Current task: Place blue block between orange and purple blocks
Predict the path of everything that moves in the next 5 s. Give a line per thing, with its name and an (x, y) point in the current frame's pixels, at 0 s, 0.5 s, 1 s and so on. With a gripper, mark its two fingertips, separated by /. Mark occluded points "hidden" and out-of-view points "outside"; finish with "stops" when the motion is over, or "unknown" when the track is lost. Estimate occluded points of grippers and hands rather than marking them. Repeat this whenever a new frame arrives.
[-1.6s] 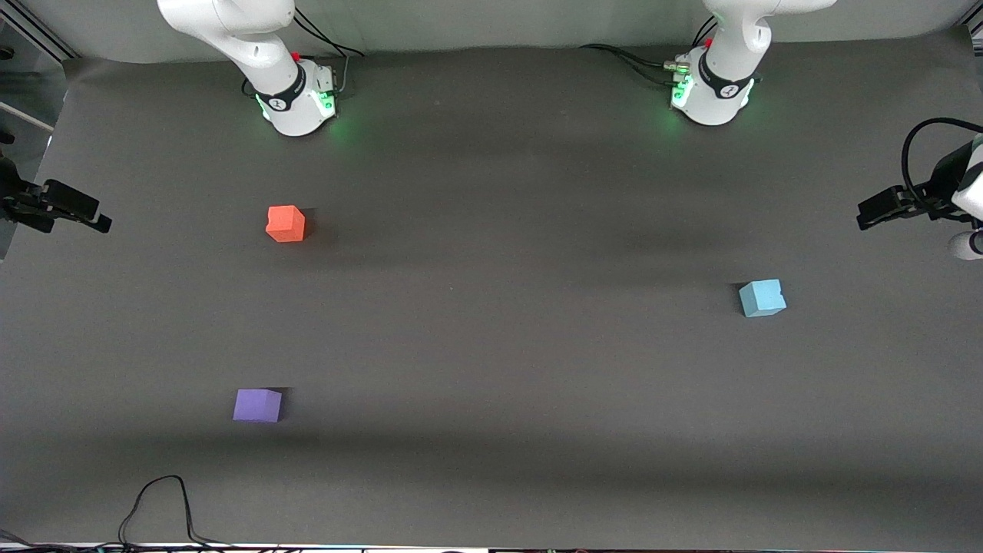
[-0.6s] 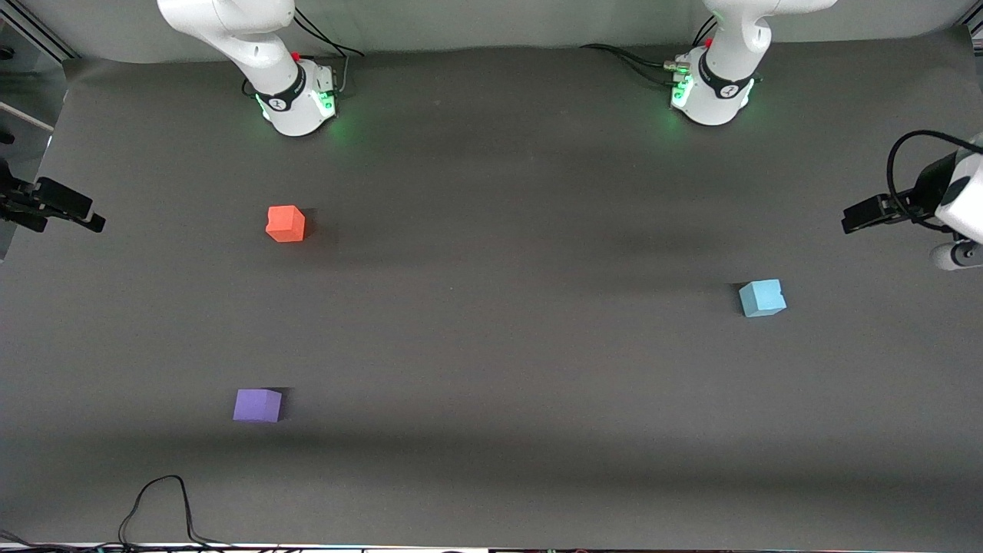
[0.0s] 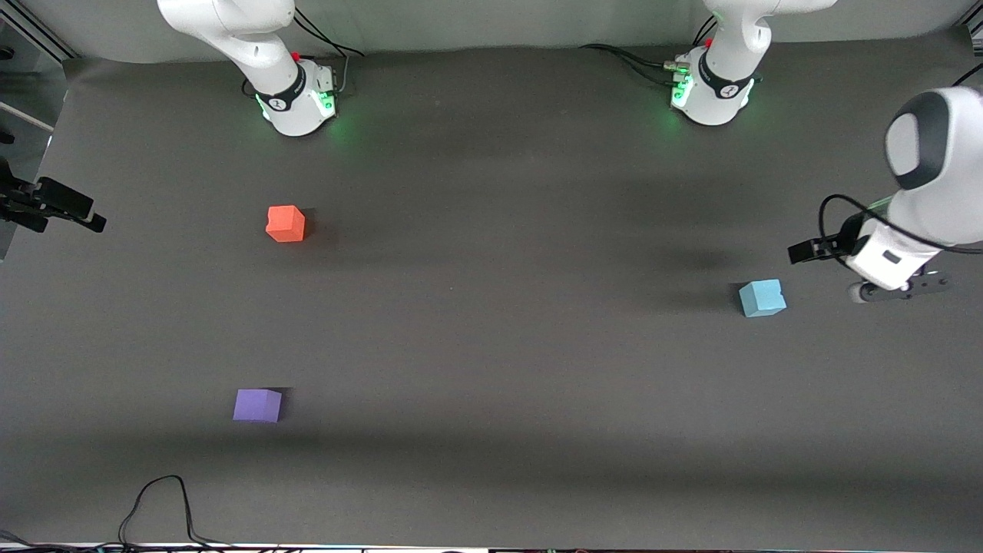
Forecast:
light blue block: (762, 298) (762, 298) (762, 298) (761, 298) (759, 300) (775, 285) (834, 217) (769, 199) (619, 211) (544, 224) hidden
robot's left gripper: (795, 258)/(845, 250) (770, 286)/(814, 280) (755, 296)/(794, 289) (746, 299)/(784, 292) (750, 298)/(772, 294) (764, 289)/(786, 285) (822, 215)/(848, 212) (775, 191)/(805, 185) (589, 202)/(617, 195) (508, 227)/(531, 220) (485, 247)/(505, 240)
robot's right gripper: (47, 227)/(101, 227) (48, 228)/(103, 227) (48, 230)/(103, 229) (56, 236)/(110, 235) (66, 241)/(124, 239) (73, 235)/(133, 232) (68, 237)/(128, 233) (78, 242)/(136, 237) (81, 246)/(137, 241) (96, 259)/(150, 255) (146, 268)/(200, 261)

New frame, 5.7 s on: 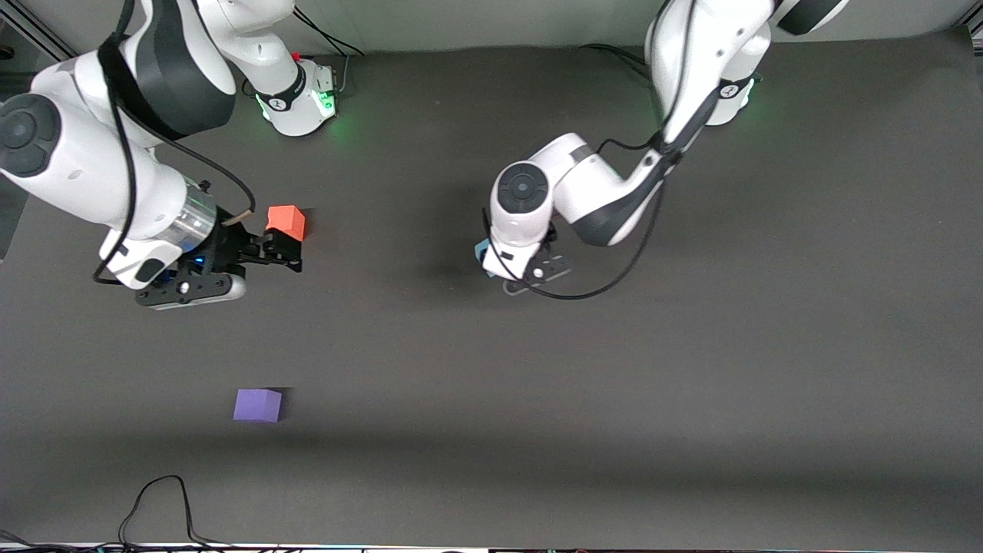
light blue block: (493, 255) (493, 257) (493, 260) (493, 263) (494, 267) (456, 285) (331, 313) (275, 311) (278, 313) (266, 314) (266, 315)
robot's left gripper: (497, 264)/(536, 247) (629, 279)/(678, 260) (738, 286)/(792, 269) (818, 264)/(877, 248) (837, 236)/(899, 222) (843, 235)/(903, 223) (838, 235)/(899, 224) (837, 235)/(897, 224) (832, 236)/(892, 226) (845, 238)/(904, 226) (856, 239)/(915, 225)
robot's right gripper: (244, 274)/(297, 267) (352, 272)/(400, 257) (459, 261)/(502, 246) (485, 260)/(522, 247) (490, 257)/(513, 248) (456, 282)/(481, 280) (298, 315)/(323, 317) (271, 309)/(294, 310) (274, 313)/(297, 312) (256, 314)/(279, 314) (254, 316)/(279, 315)

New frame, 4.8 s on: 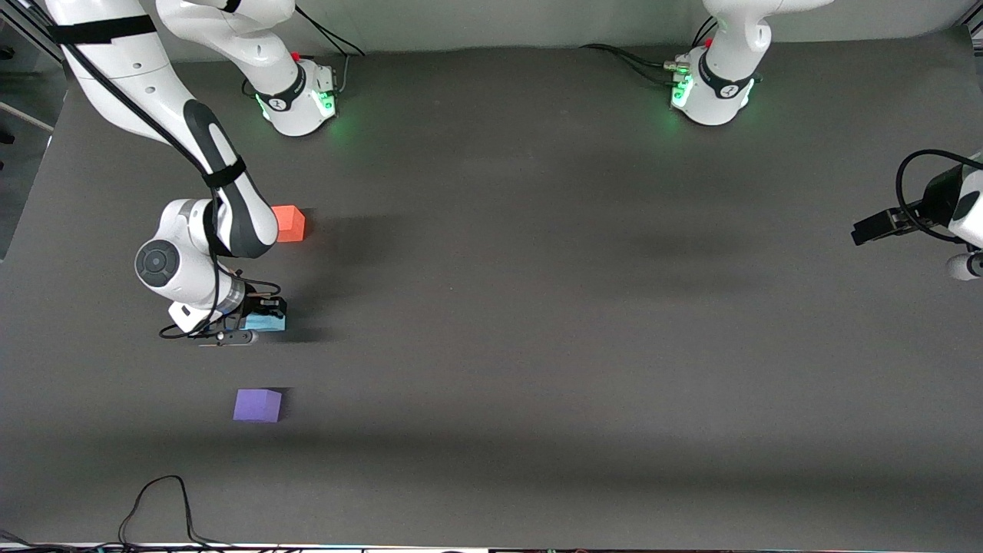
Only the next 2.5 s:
robot's left gripper: (858, 238)/(917, 224) (855, 240)/(914, 226) (855, 240)/(914, 226) (855, 240)/(914, 226) (847, 239)/(906, 227) (830, 220)/(893, 208)
robot's right gripper: (256, 315)/(279, 314) (239, 322)/(278, 321) (178, 289)/(224, 289) (92, 218)/(146, 216) (86, 220)/(142, 218) (93, 229)/(147, 229)

